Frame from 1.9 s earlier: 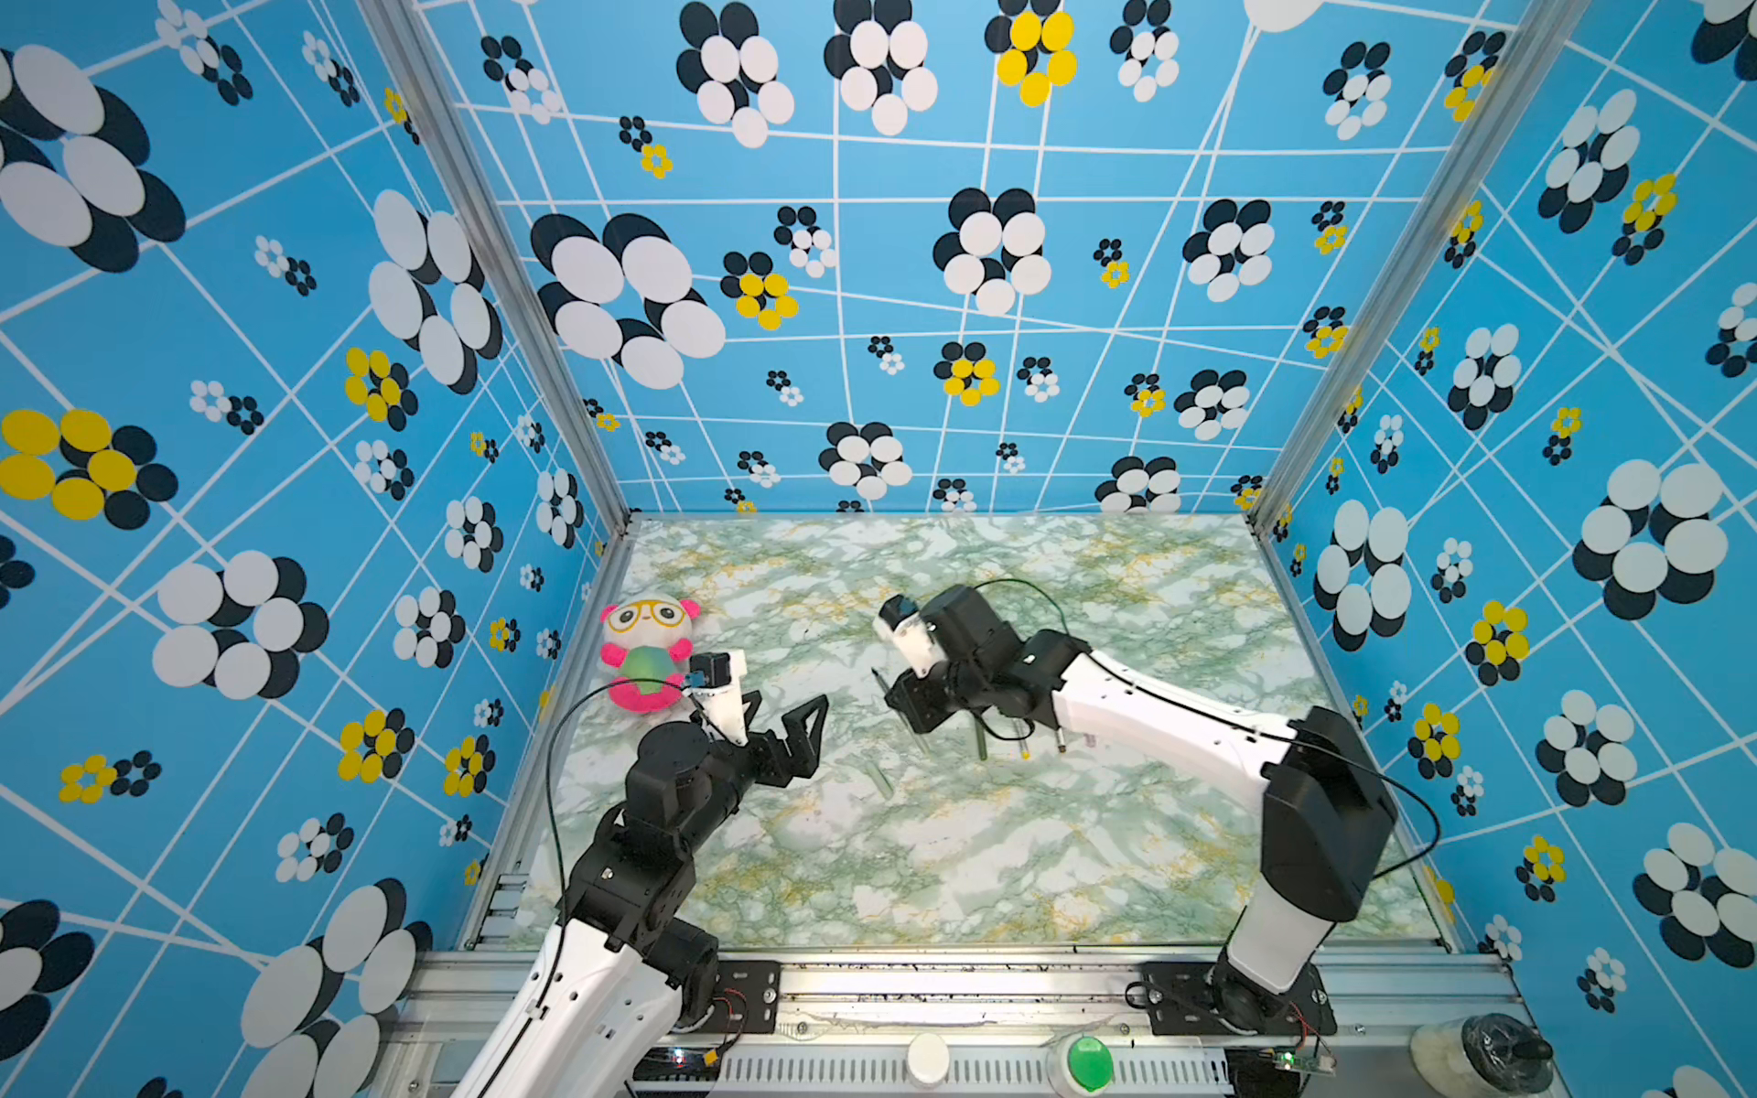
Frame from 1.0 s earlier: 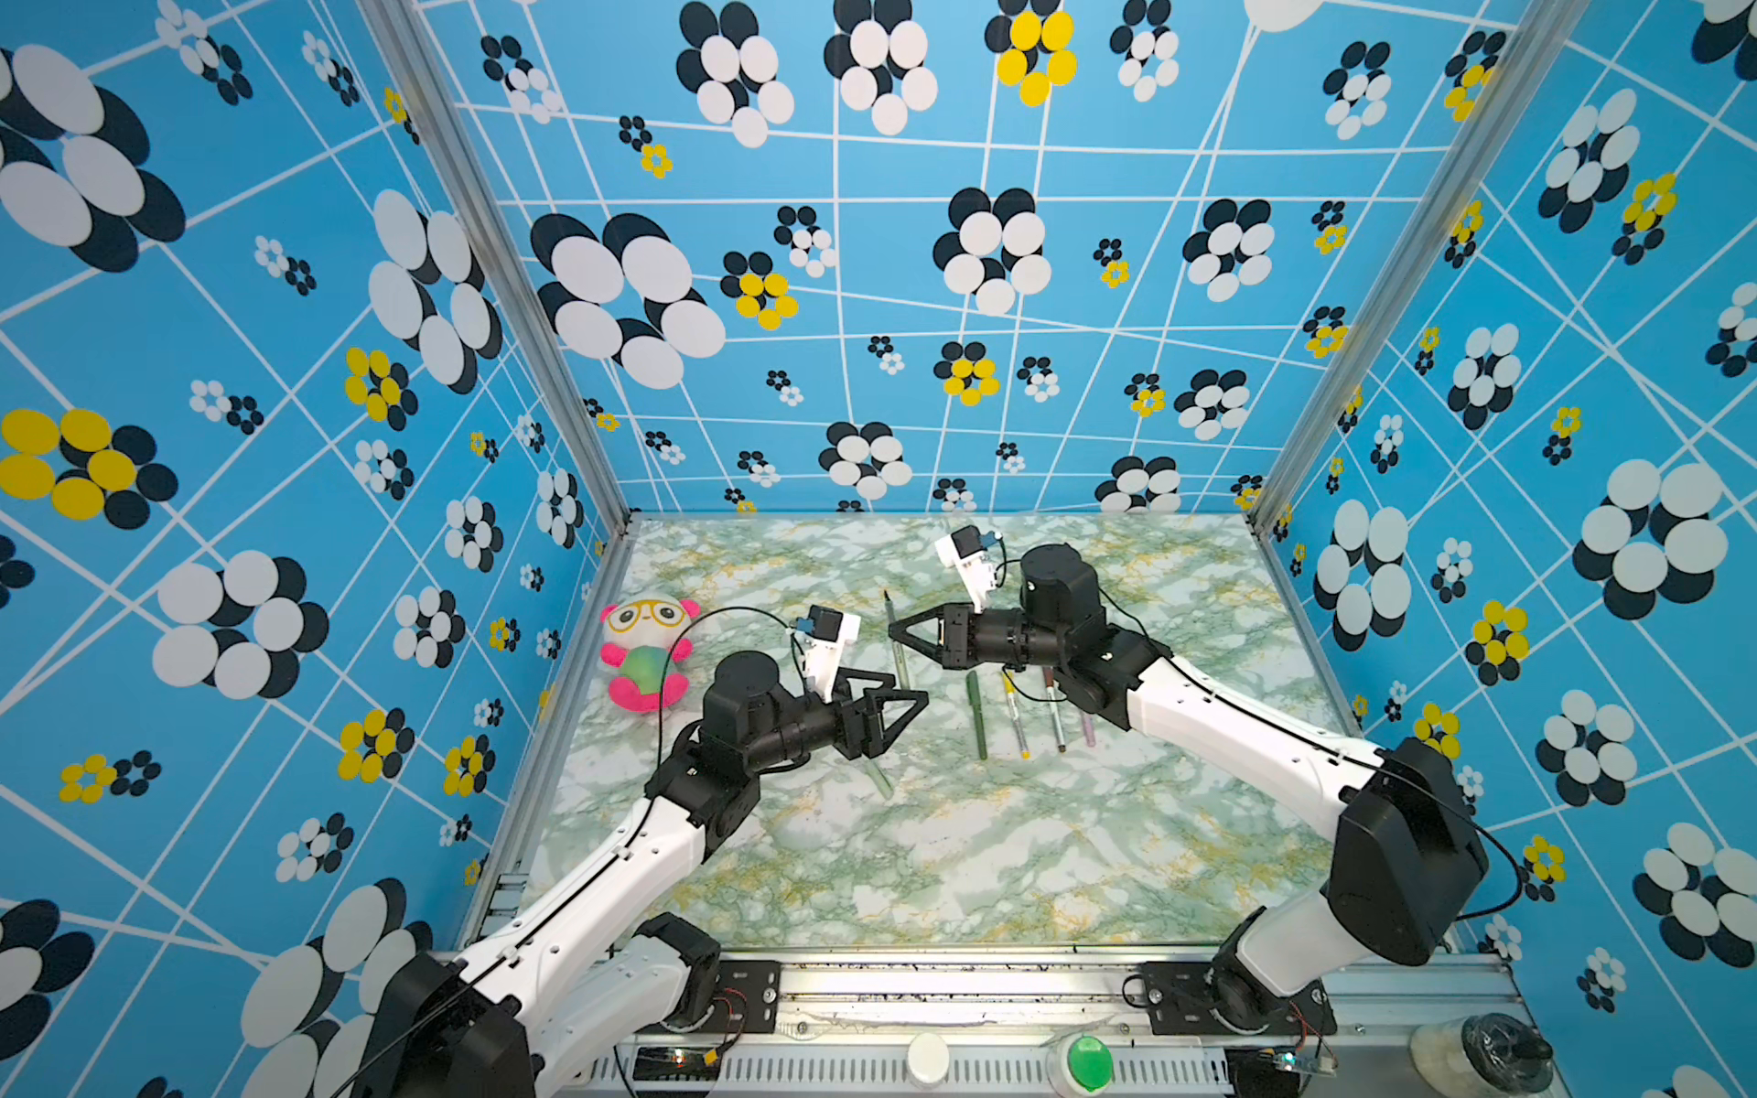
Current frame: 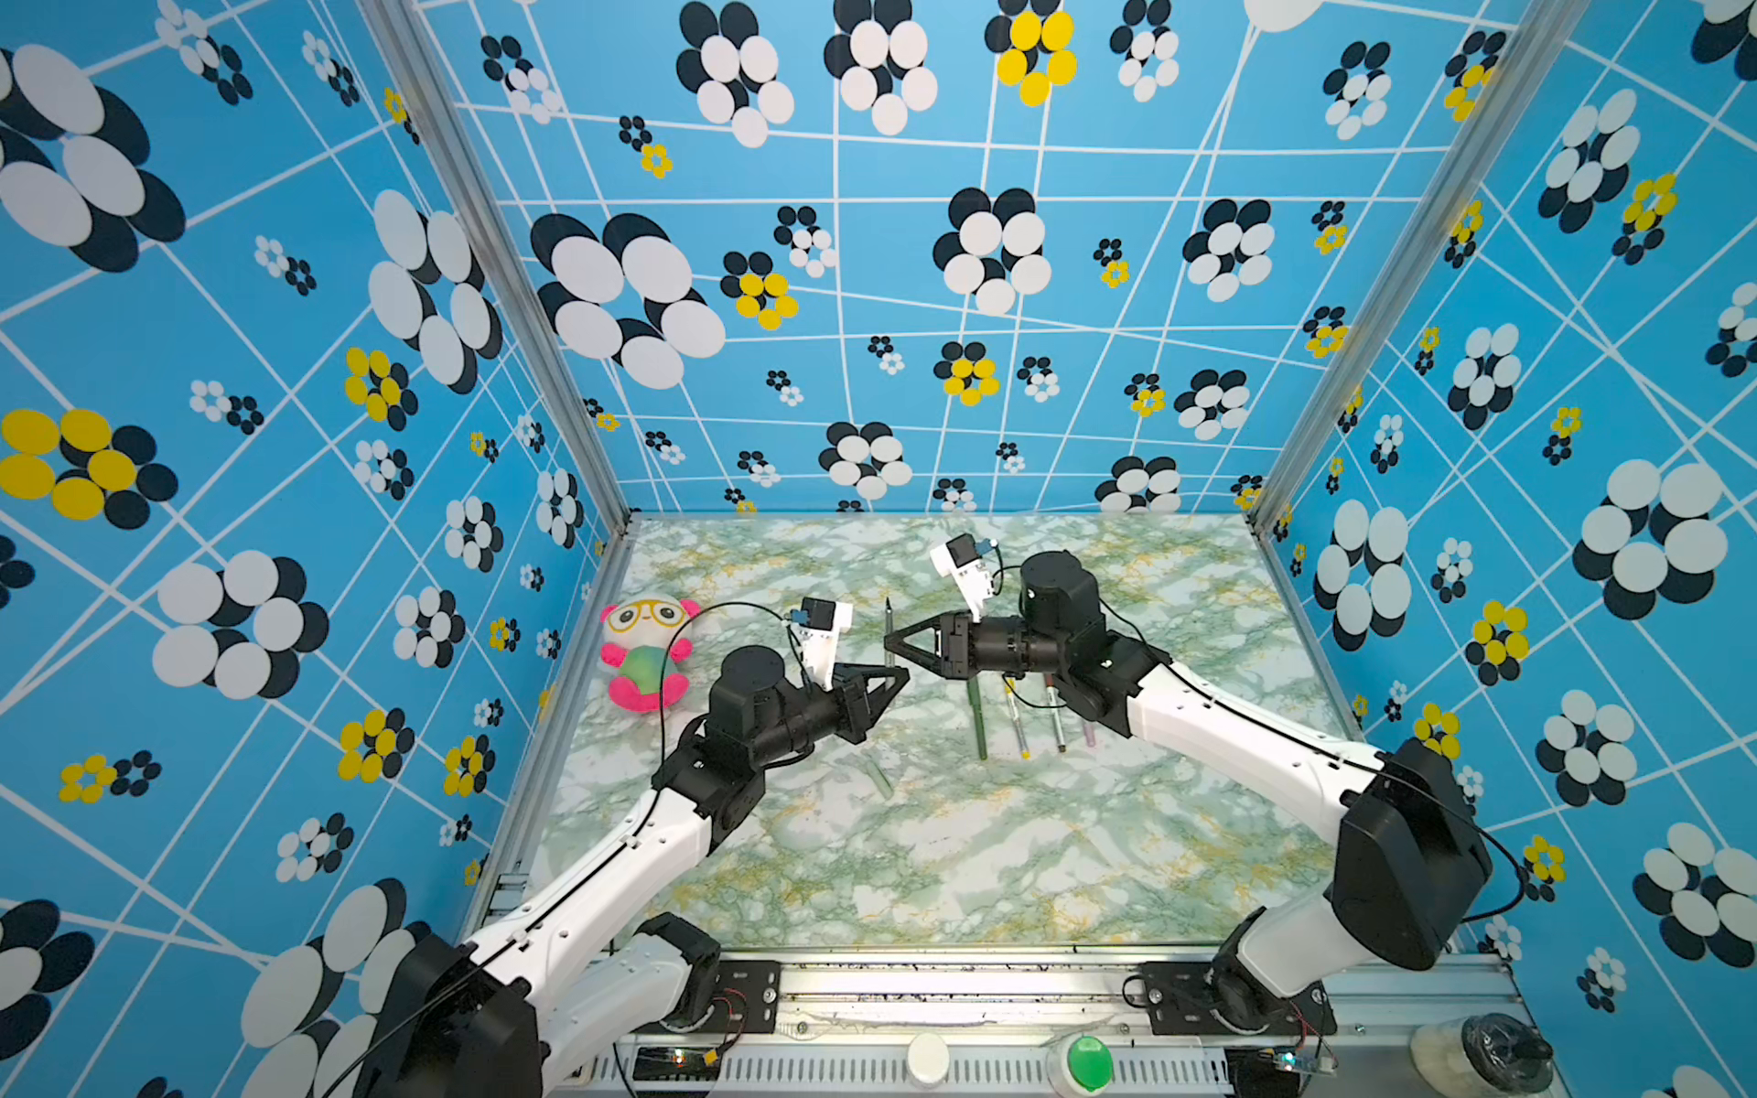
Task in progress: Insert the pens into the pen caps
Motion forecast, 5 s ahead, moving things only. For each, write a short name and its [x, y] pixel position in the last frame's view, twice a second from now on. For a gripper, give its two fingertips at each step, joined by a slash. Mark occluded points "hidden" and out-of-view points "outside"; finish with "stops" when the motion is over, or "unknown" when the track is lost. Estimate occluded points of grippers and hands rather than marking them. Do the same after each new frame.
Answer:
light green pen: [889, 645] [792, 666] [731, 680] [728, 684] [728, 684] [728, 684] [733, 686] [745, 684] [795, 676] [870, 682] [930, 686]
light green pen cap: [878, 780] [878, 780] [878, 780] hidden hidden hidden hidden hidden hidden hidden [955, 602]
robot's left gripper: [901, 673]/[907, 674] [781, 684]/[789, 683] [751, 706]/[759, 704] [747, 708]/[755, 706] [747, 708]/[755, 706] [747, 708]/[755, 706] [750, 709]/[758, 706] [752, 709]/[760, 707] [825, 704]/[832, 704] [935, 720]/[941, 724] [936, 718]/[942, 721]
robot's right gripper: [886, 642]/[891, 640] [880, 679]/[897, 673] [844, 806]/[868, 788] [847, 822]/[872, 804] [873, 784]/[899, 771] [874, 747]/[896, 737] [884, 747]/[898, 740] [888, 745]/[894, 741] [935, 648]/[942, 647] [973, 608]/[978, 611] [947, 587]/[950, 590]

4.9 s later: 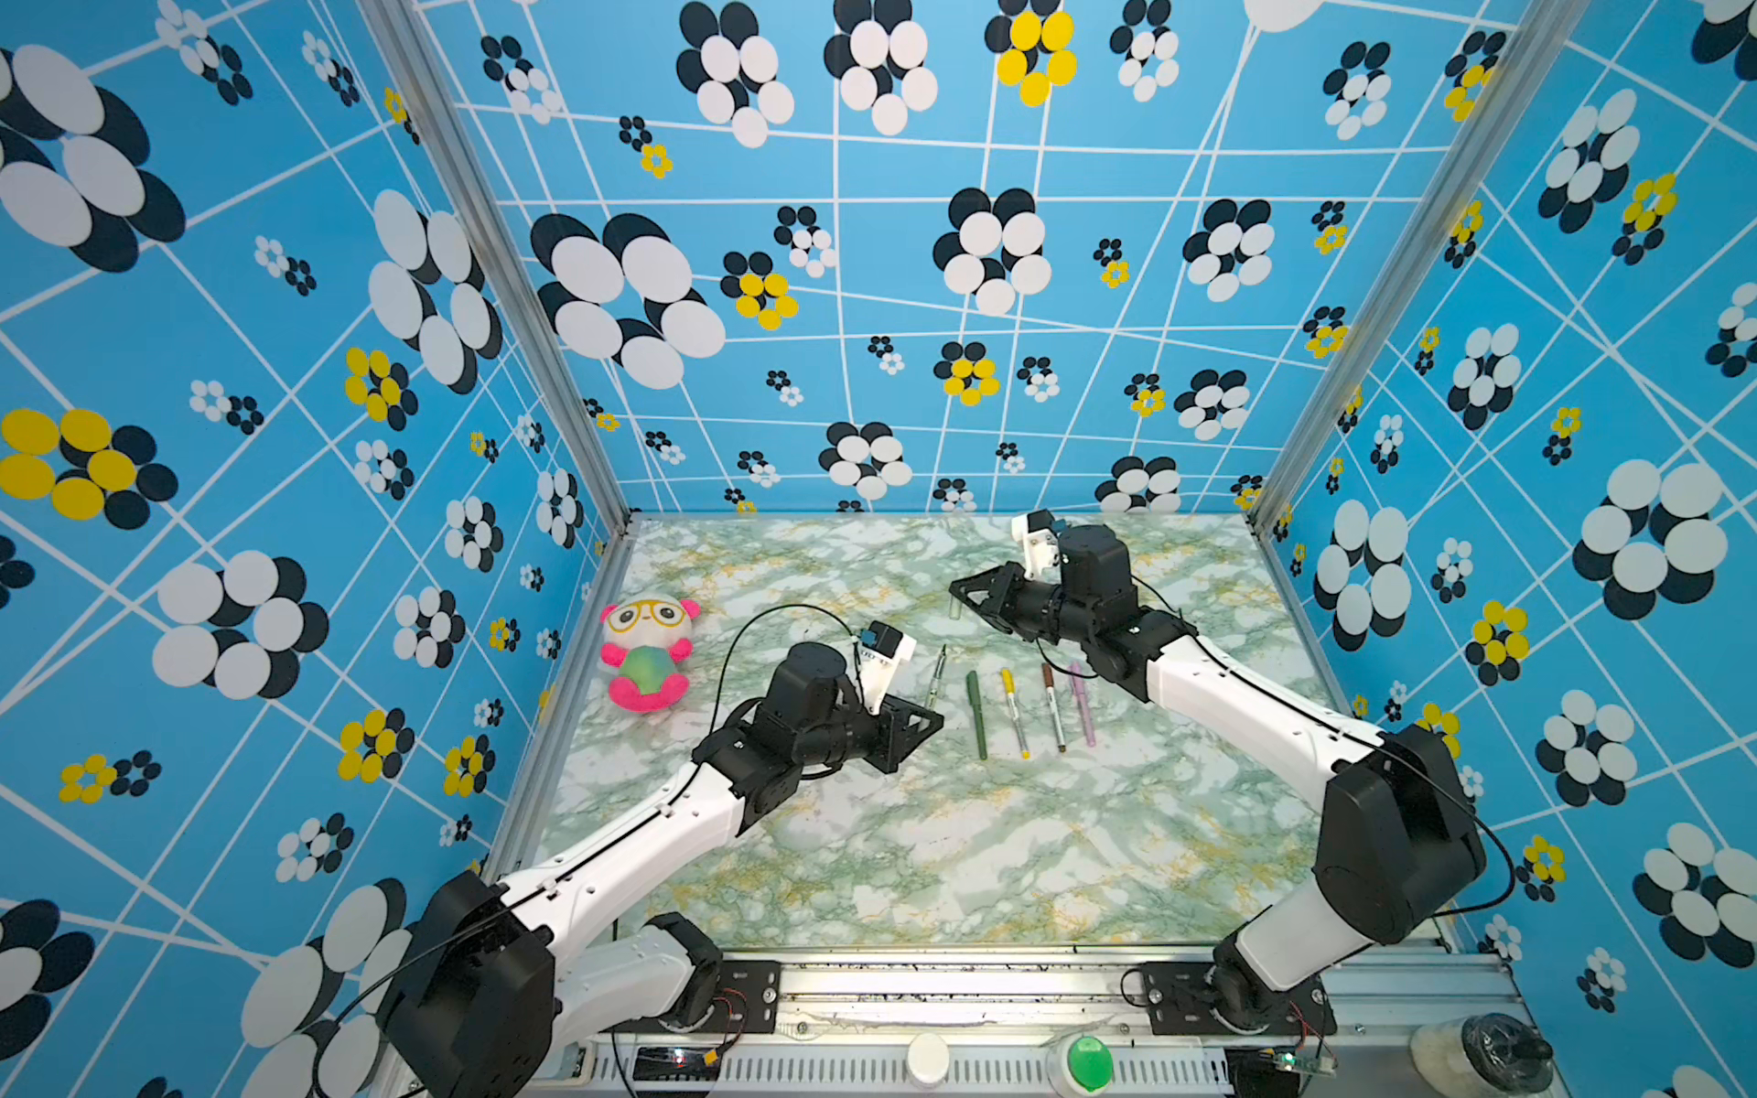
light green pen cap: [958, 601] [944, 605] [935, 611] [933, 620] [930, 626] stops
robot's right gripper: [952, 587]/[955, 590] [929, 593]/[932, 596] [931, 591]/[934, 593] [925, 605]/[929, 607] stops

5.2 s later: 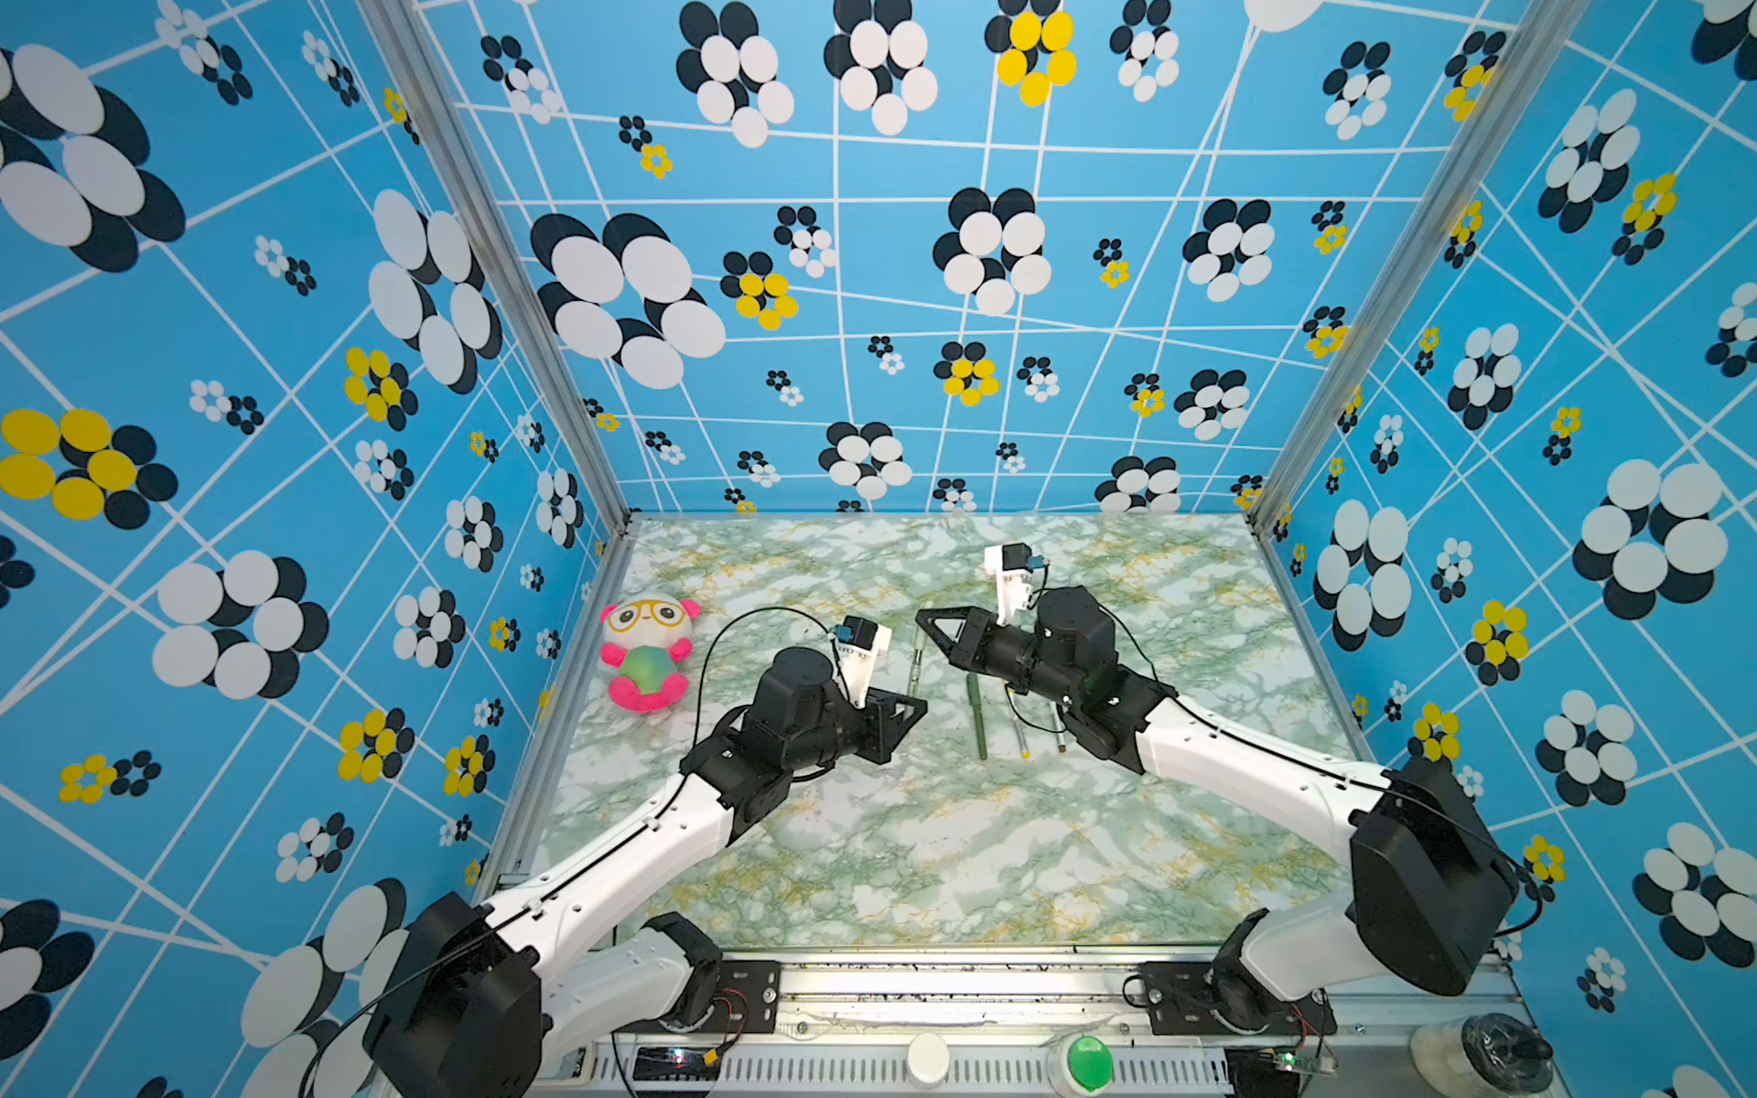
light green pen: [912, 681] [907, 674] [903, 659] [912, 626] [914, 614] [910, 619] [922, 686] hidden hidden hidden hidden
light green pen cap: [920, 634] [915, 642] [909, 632] [920, 602] [922, 592] [911, 592] [920, 662] hidden hidden hidden hidden
robot's left gripper: [918, 704]/[925, 706] [915, 696]/[922, 698] [906, 674]/[913, 676] [919, 638]/[926, 640] [921, 628]/[927, 629] [923, 631]/[929, 632] [924, 706]/[932, 705] [948, 728]/[957, 728] [939, 742]/[947, 742] stops
robot's right gripper: [919, 616]/[923, 617] [913, 626]/[917, 627] [903, 615]/[907, 616] [916, 583]/[920, 585] [917, 573]/[921, 575] [937, 558]/[950, 563] [1005, 579]/[1026, 585] [1022, 612]/[1046, 618] [1036, 614]/[1060, 621] [1041, 607]/[1065, 615] [1048, 605]/[1072, 613]

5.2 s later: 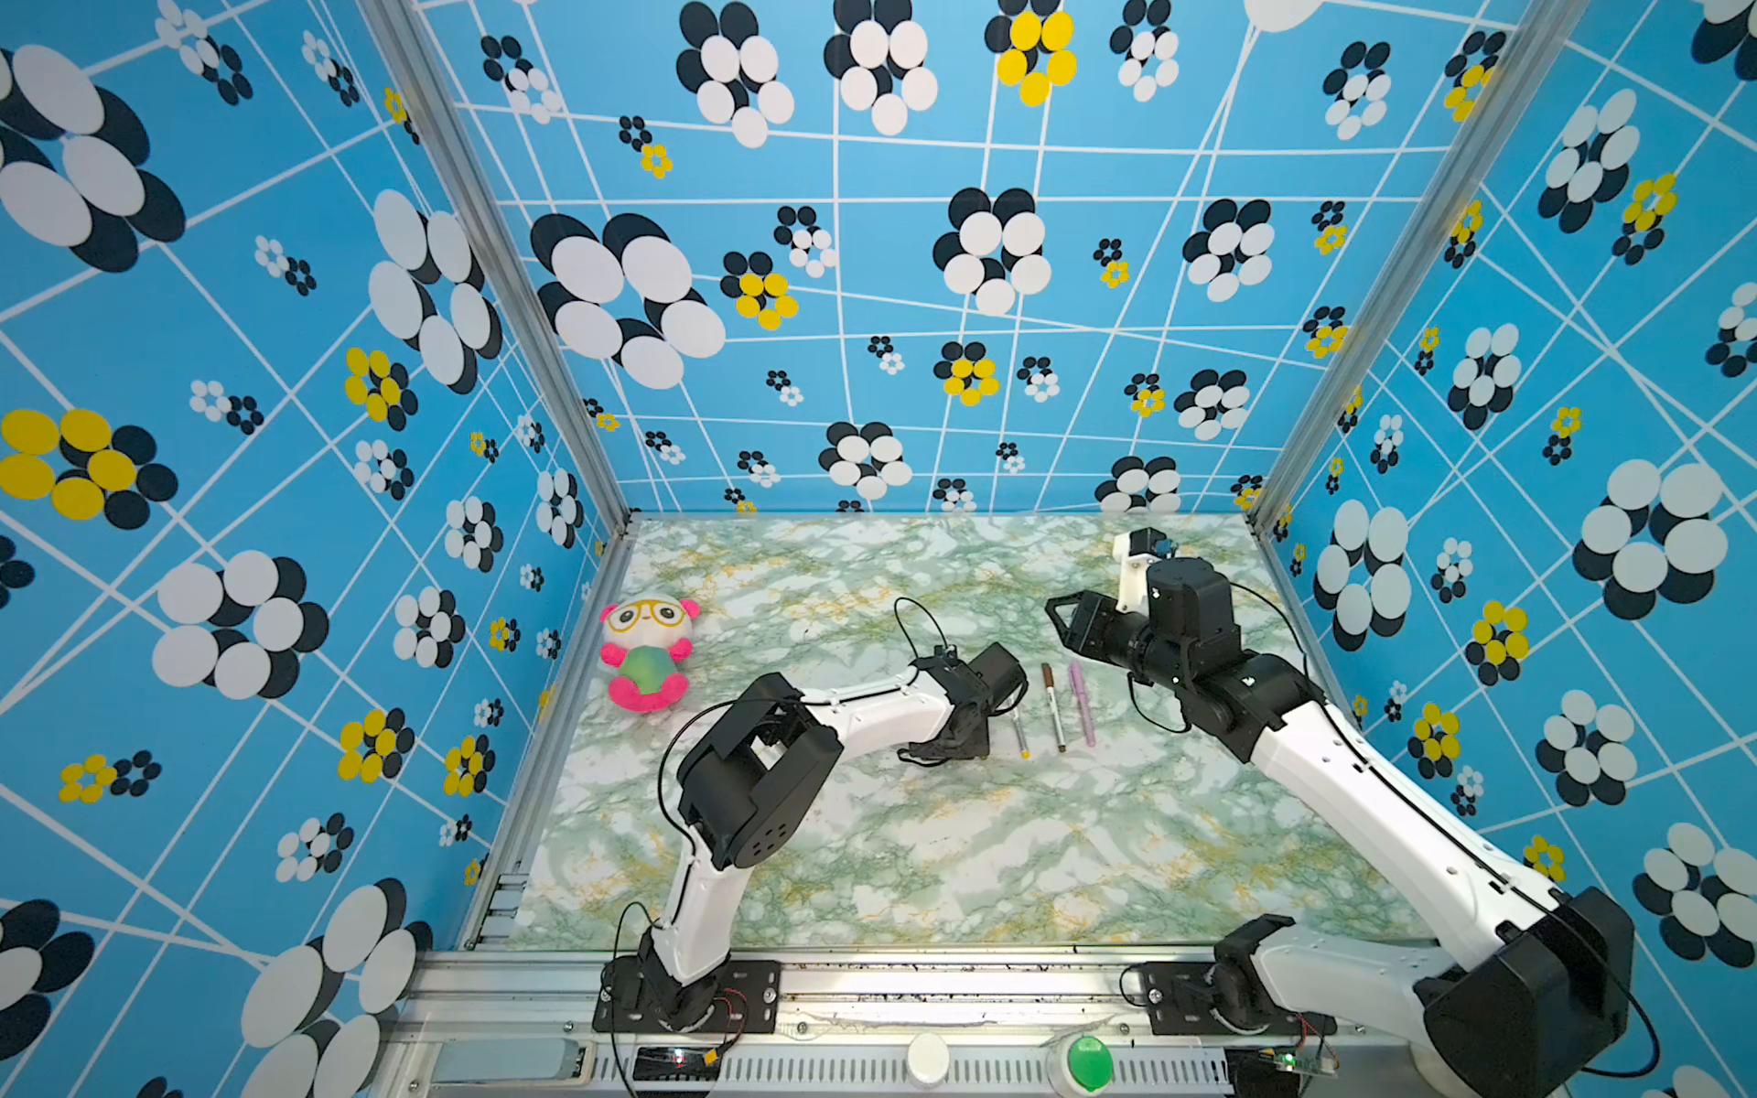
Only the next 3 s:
robot's left gripper: [939, 744]/[955, 744] [931, 646]/[970, 649] [668, 620]/[711, 601] [683, 686]/[726, 674] [705, 674]/[770, 673] stops
robot's right gripper: [1049, 605]/[1073, 612] [1051, 601]/[1077, 609] [1154, 622]/[1192, 634] [1178, 667]/[1221, 675] [1170, 658]/[1214, 664] [1146, 659]/[1212, 666] [1146, 659]/[1212, 666]

